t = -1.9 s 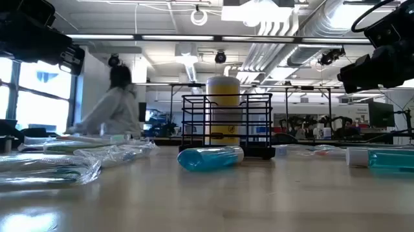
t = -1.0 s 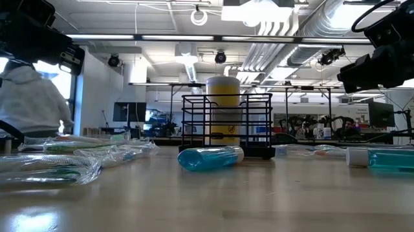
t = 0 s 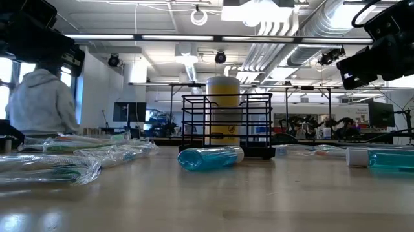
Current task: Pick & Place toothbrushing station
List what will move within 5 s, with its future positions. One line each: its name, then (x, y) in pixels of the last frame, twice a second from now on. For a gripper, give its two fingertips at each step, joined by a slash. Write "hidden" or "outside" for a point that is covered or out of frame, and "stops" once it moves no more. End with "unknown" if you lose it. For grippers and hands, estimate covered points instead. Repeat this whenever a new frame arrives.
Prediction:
blue toothbrush in clear wrapper: (303, 150) (303, 150) (303, 150) (303, 150) (303, 150) (304, 150) (310, 126) (324, 66) (317, 35) (281, 49) (245, 63)
robot's left gripper: (69, 44)/(69, 44) (69, 45)/(69, 45) (73, 49)/(73, 49) (74, 49)/(74, 49) (77, 52)/(77, 52) stops
robot's right gripper: (337, 66)/(337, 66) (324, 66)/(324, 66) (323, 95)/(323, 97) (293, 124)/(297, 125) (294, 153)/(296, 151) (290, 154)/(291, 152) (293, 143)/(293, 143) (292, 50)/(292, 51) outside outside (237, 35)/(237, 35)

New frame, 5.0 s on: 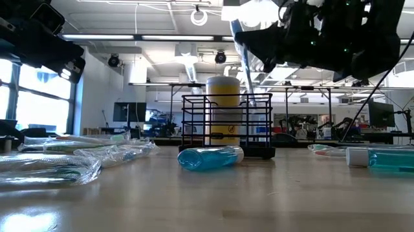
blue toothbrush in clear wrapper: (245, 63) (246, 67) (248, 79) (249, 84) (250, 102) stops
robot's right gripper: (237, 35)/(237, 35) (238, 41)/(238, 42) (237, 55)/(238, 56) (236, 59)/(237, 62) (235, 60)/(238, 68) (251, 24)/(255, 31) (316, 32)/(302, 49) (356, 65)/(333, 87) (362, 139)/(341, 145) (364, 150)/(345, 152) (366, 161)/(349, 161)

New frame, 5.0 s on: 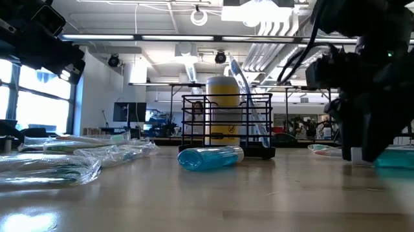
teal mouthwash bottle with white cap: (391, 158) (393, 157) (395, 157) (399, 157) (404, 157) hidden hidden hidden hidden hidden hidden
robot's right gripper: (366, 161)/(349, 161) (366, 171)/(353, 168) (359, 163)/(353, 161) (376, 165)/(376, 163) (389, 164)/(388, 164) (385, 163)/(385, 163) (367, 123)/(367, 123) outside outside outside outside

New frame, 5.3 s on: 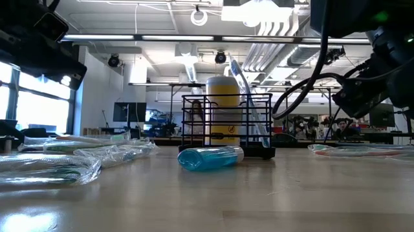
teal mouthwash bottle with white cap: hidden (411, 128) (280, 25) hidden hidden hidden hidden hidden hidden hidden hidden
robot's left gripper: (76, 73)/(76, 73) (81, 58)/(81, 58) outside outside outside outside outside outside outside outside outside

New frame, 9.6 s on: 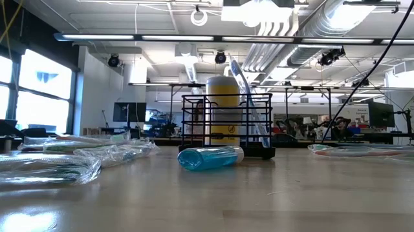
teal mouthwash bottle with white cap: hidden hidden hidden hidden hidden (222, 3) (218, 28) (217, 57) (215, 65) (213, 71) (213, 72)
robot's left gripper: outside outside outside outside outside outside (207, 19)/(204, 17) (213, 49)/(211, 48) (211, 62)/(210, 60) (206, 64)/(205, 62) (205, 65)/(205, 62)
robot's right gripper: outside outside outside outside outside (314, 28)/(317, 24) (317, 42)/(320, 38) stops

